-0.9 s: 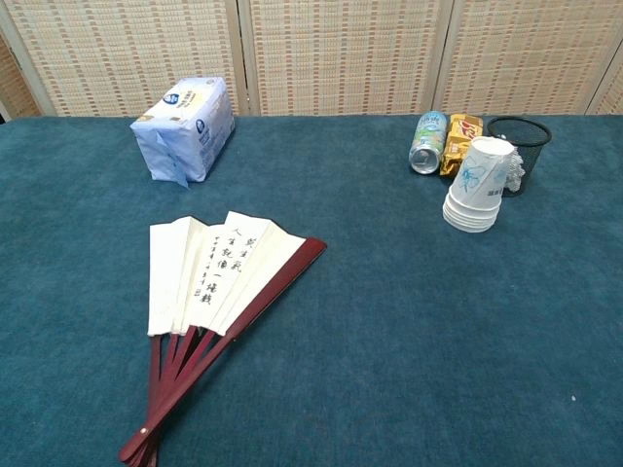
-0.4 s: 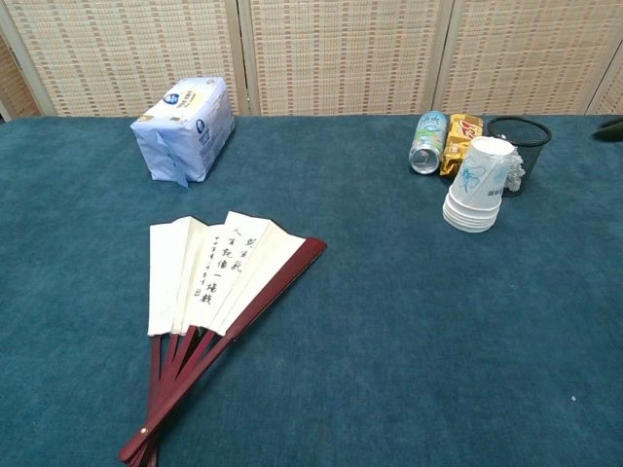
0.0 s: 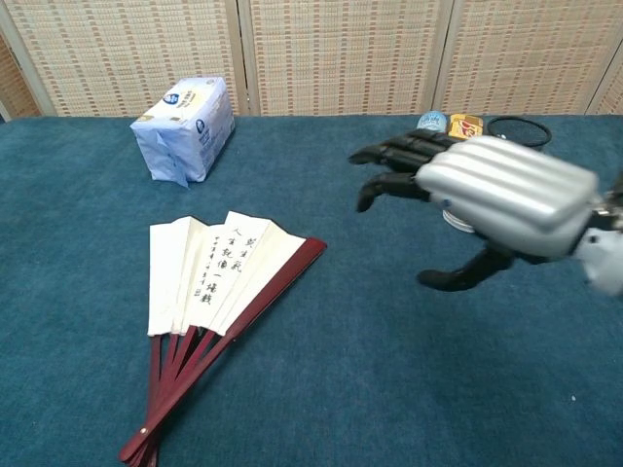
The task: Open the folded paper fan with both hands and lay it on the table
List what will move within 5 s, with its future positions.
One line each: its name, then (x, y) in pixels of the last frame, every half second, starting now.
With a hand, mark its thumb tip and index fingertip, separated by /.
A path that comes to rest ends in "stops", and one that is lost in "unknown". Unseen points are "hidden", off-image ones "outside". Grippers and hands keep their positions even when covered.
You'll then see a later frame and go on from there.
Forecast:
paper folding fan with dark red ribs: (210, 304) (210, 304) (209, 303) (202, 294) (187, 253) (176, 158) (151, 92) (130, 97) (126, 104) (123, 109) (133, 104)
right robot hand: (419, 278)/(361, 209) (318, 319)/(276, 270) (269, 328)/(243, 294) (245, 299)/(236, 290) (233, 237)/(222, 224) (214, 121)/(207, 101) (181, 41)/(178, 17) (151, 43)/(152, 20) (148, 56)/(150, 34) (143, 64)/(146, 41) (157, 59)/(161, 35)
left robot hand: outside outside outside outside outside outside (81, 228)/(87, 195) (124, 214)/(108, 184) (150, 207)/(132, 171) (149, 202)/(132, 166) (130, 188)/(115, 155)

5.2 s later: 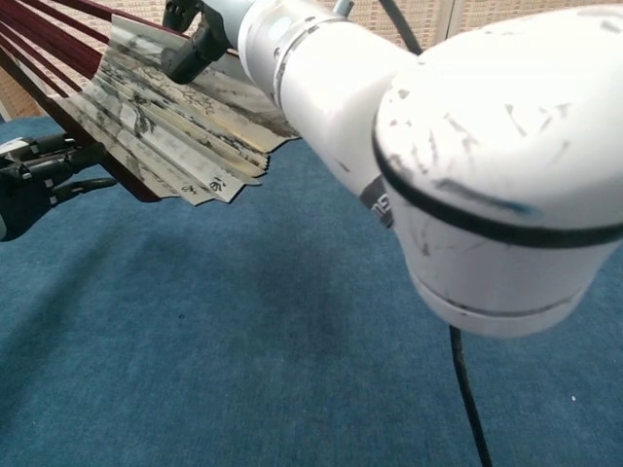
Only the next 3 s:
paper folding fan with dark red ribs: (141, 99) (185, 109) (195, 123) (209, 121) (219, 91) (222, 163) (287, 243)
right robot hand: (167, 54)/(171, 29) (258, 40)/(259, 14) (280, 46)/(277, 18) (299, 35)/(291, 4) (320, 46)/(310, 22) (360, 144)/(351, 131) (431, 282)/(394, 192)
left robot hand: (118, 181)/(104, 149) (19, 136)/(33, 116) (4, 122)/(19, 113) (12, 113)/(29, 106) (32, 107)/(34, 83) (47, 189)/(25, 163) (30, 250)/(14, 192)

